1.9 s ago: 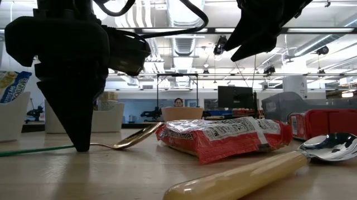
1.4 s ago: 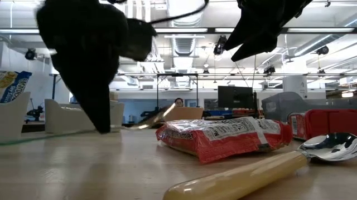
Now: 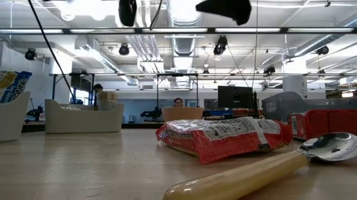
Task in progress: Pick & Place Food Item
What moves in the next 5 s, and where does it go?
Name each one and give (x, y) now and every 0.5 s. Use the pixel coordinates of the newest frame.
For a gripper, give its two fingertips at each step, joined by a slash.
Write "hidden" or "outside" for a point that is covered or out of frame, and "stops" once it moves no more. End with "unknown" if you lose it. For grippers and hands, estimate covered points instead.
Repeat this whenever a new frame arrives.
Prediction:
gold spoon with green handle: (160, 7) (166, 6) (172, 7) (177, 8) (183, 8) (194, 9) (247, 31) (296, 68) (313, 87) hidden hidden
robot's left gripper: outside outside outside outside outside outside (170, 14)/outside (169, 17)/outside (166, 24)/outside (164, 27)/outside (164, 28)/outside
robot's right gripper: outside/(196, 10) outside/(171, 13) outside/(171, 15) (162, 6)/(167, 12) (171, 11)/(171, 11) (175, 8)/(175, 8) (244, 44)/(244, 44) (303, 85)/(303, 85) (326, 104)/(326, 104) (339, 120)/(339, 120) (352, 134)/(352, 134)

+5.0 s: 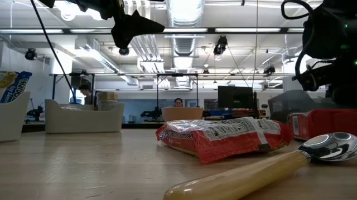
robot's left gripper: (164, 28)/outside (164, 28)/outside (164, 29)/outside (164, 29)/outside (164, 29)/outside (162, 33)/(162, 4) (153, 54)/(155, 29) (149, 109)/(142, 110) (157, 121)/(145, 132) (166, 121)/(152, 131) (167, 120)/(158, 126)
robot's right gripper: (352, 134)/(352, 134) (352, 136)/(352, 136) (354, 137)/(354, 136) (355, 139)/(353, 134) (348, 125)/(347, 120) (332, 102)/(333, 99) (304, 63)/(304, 69) (299, 75)/(299, 78) (273, 62)/(274, 67) (276, 73)/(277, 77) (275, 71)/(275, 76)

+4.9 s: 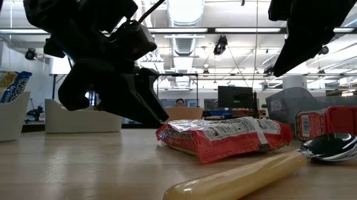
red ramen packet: (223, 139) (223, 139) (223, 139) (225, 139) (223, 137) (210, 133) (143, 89) (68, 60) (25, 33) (0, 16) hidden
robot's left gripper: (167, 120)/(158, 126) (168, 121)/(154, 131) (172, 132)/(156, 144) (171, 140)/(162, 148) (164, 145)/(164, 146) (153, 132)/(153, 132) (126, 60)/(126, 60) (67, 29)/(67, 29) outside outside outside

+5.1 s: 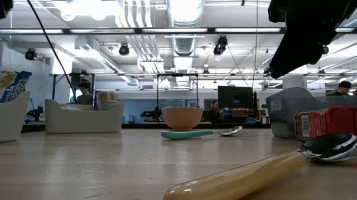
white plastic bin: (10, 118) (8, 118) (4, 117) stops
blue snack bag: (10, 91) (8, 91) (4, 90) stops
robot's right gripper: (271, 68)/(273, 77) (269, 66)/(271, 76) (267, 64)/(270, 75) (267, 64)/(270, 75) (267, 64)/(269, 75) (267, 63)/(270, 75) (266, 63)/(269, 74) (266, 63)/(269, 74) (267, 63)/(269, 74) (268, 63)/(270, 74) (271, 58)/(273, 71)

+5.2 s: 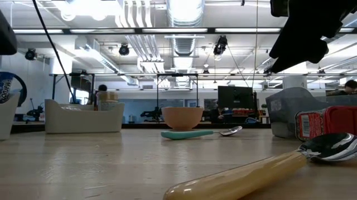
spice jar with white label: hidden hidden hidden (3, 53) (84, 38) (140, 32) (150, 30) (157, 29) (158, 31) (159, 33) (167, 26)
robot's left gripper: outside outside outside outside (130, 34)/(121, 19) (155, 41)/(155, 30) (161, 42)/(163, 30) (171, 34)/(173, 21) (170, 36)/(170, 24) (172, 34)/(171, 22) (172, 32)/(174, 5)
robot's right gripper: (271, 58)/(273, 71) (271, 57)/(272, 71) (270, 57)/(271, 71) (268, 56)/(270, 70) (254, 7)/(244, 25) outside/(227, 5) outside/(205, 6) outside/(185, 20) (167, 4)/(169, 22) (170, 8)/(171, 20) (176, 1)/(177, 14)

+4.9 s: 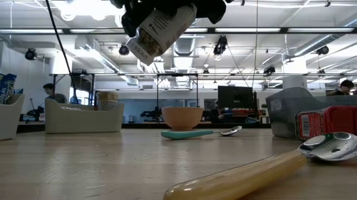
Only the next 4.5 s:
spice jar with white label: (162, 32) (187, 0) hidden hidden hidden hidden hidden hidden hidden hidden
robot's left gripper: (172, 34)/(174, 12) (176, 27)/outside outside outside outside outside outside outside outside outside
robot's right gripper: (174, 6)/(174, 18) outside outside outside outside outside outside outside outside outside

